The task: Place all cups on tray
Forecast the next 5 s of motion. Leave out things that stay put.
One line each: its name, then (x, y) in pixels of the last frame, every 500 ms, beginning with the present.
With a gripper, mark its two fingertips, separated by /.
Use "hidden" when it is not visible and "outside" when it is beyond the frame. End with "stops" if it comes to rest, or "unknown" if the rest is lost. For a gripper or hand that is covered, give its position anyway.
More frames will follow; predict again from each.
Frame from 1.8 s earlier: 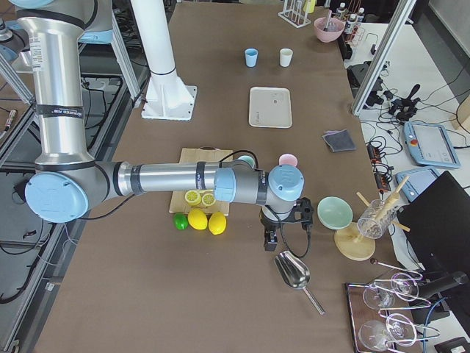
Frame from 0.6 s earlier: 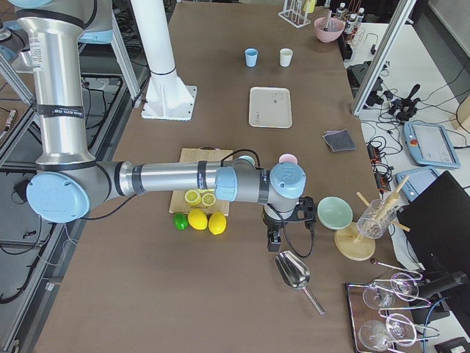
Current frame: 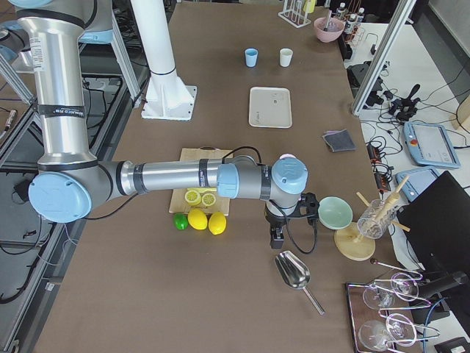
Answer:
green cup: hidden hidden hidden hidden hidden (245, 167) (245, 167) (245, 167) (245, 167) (245, 160) (248, 148)
robot's left gripper: outside/(279, 0) outside/(279, 1) outside/(279, 0) outside outside/(282, 3) (278, 7)/(279, 12) (275, 12)/(277, 17) (274, 14)/(275, 19) (270, 20)/(271, 25) stops
robot's right gripper: (272, 217)/(273, 243) (274, 216)/(276, 242) (275, 216)/(277, 241) (278, 197)/(279, 222) (280, 182)/(281, 205) (270, 163)/(270, 184) (254, 158)/(254, 176) (247, 161)/(247, 178) (245, 163)/(245, 179) (244, 168)/(244, 173) (248, 152)/(248, 153)

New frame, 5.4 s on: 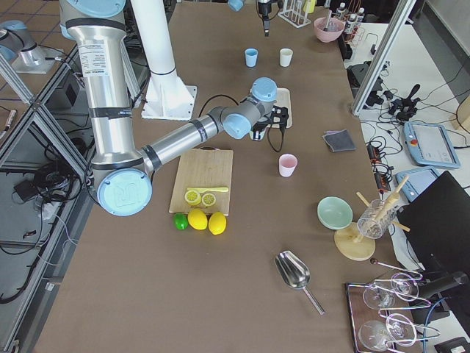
green cup: (257, 130) (260, 118) (264, 105) (263, 102) (261, 102) (262, 106) (263, 111) stops
blue cup: (251, 57) (251, 57) (251, 57) (254, 57) (257, 56) (262, 58) (267, 59) hidden hidden hidden hidden
robot's left gripper: (264, 31)/(265, 37) (257, 41)/(256, 47) (252, 46)/(252, 52) (251, 55)/(251, 56) (257, 55)/(257, 55) (264, 55)/(264, 56) (265, 57)/(265, 57) (264, 64)/(264, 64) (263, 75)/(263, 75) (261, 82)/(261, 82) (260, 84)/(260, 85)
robot's right gripper: (256, 135)/(256, 135) (262, 118)/(262, 119) (263, 107)/(263, 107) (262, 105)/(262, 106) (259, 105)/(259, 106) (258, 109)/(258, 109) (261, 114)/(261, 115) (268, 99)/(266, 110) (285, 98)/(283, 114) (292, 126)/(292, 143) (292, 148)/(293, 164)

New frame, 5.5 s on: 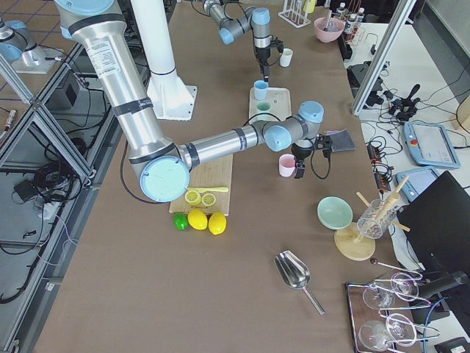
pink cup: (287, 165) (287, 165) (287, 161) (286, 155) (287, 137) (289, 117) (287, 108) stops
robot's left gripper: (262, 73)/(266, 81) (267, 66)/(270, 74) (270, 56)/(273, 63) (279, 39)/(281, 47) (285, 30)/(284, 38) (289, 37)/(288, 45) (291, 42)/(289, 49) (288, 45)/(287, 53) (286, 51)/(285, 55) (291, 54)/(291, 54) (295, 54)/(295, 54)
robot's right gripper: (296, 160)/(296, 177) (290, 163)/(291, 180) (285, 165)/(285, 179) (285, 164)/(285, 164) (290, 142)/(290, 142) (286, 119)/(286, 120) (284, 110)/(284, 110) (284, 110)/(284, 110) (284, 111)/(284, 112) (282, 111)/(282, 111) (280, 115)/(280, 115)

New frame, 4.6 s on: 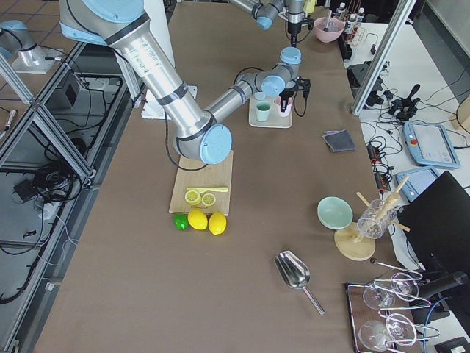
robot's left gripper: (292, 53)/(292, 54) (295, 55)/(295, 55) (288, 66)/(288, 66) (280, 77)/(280, 77) (274, 84)/(274, 84) (279, 76)/(281, 81) (296, 45)/(297, 52) (297, 15)/(296, 23) outside/(285, 6) outside/(275, 2) outside/(271, 2)
robot's right gripper: (282, 111)/(282, 111) (279, 115)/(279, 115) (281, 110)/(281, 113) (294, 99)/(292, 113) (302, 109)/(301, 125) (307, 115)/(308, 131) (312, 126)/(311, 144) (305, 155)/(307, 174) (292, 187)/(297, 208) (267, 224)/(271, 249) (262, 231)/(264, 257)

